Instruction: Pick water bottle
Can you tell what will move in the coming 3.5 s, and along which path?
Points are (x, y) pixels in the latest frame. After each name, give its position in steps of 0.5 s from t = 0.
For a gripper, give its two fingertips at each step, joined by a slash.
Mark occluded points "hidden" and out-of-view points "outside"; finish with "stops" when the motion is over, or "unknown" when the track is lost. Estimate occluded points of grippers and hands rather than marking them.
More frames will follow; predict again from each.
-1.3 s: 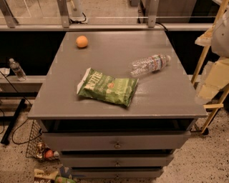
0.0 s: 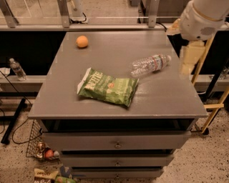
clear plastic water bottle: (150, 65) (150, 65) (150, 65) (150, 66) (151, 68) (154, 65) (158, 54) (160, 46)
robot gripper: (183, 77)/(167, 33) (174, 79)/(158, 39) (165, 81)/(148, 46) (157, 83)/(142, 54) (154, 82)/(144, 62) (153, 77)/(147, 62) (156, 65)/(150, 50) (157, 57)/(151, 42)

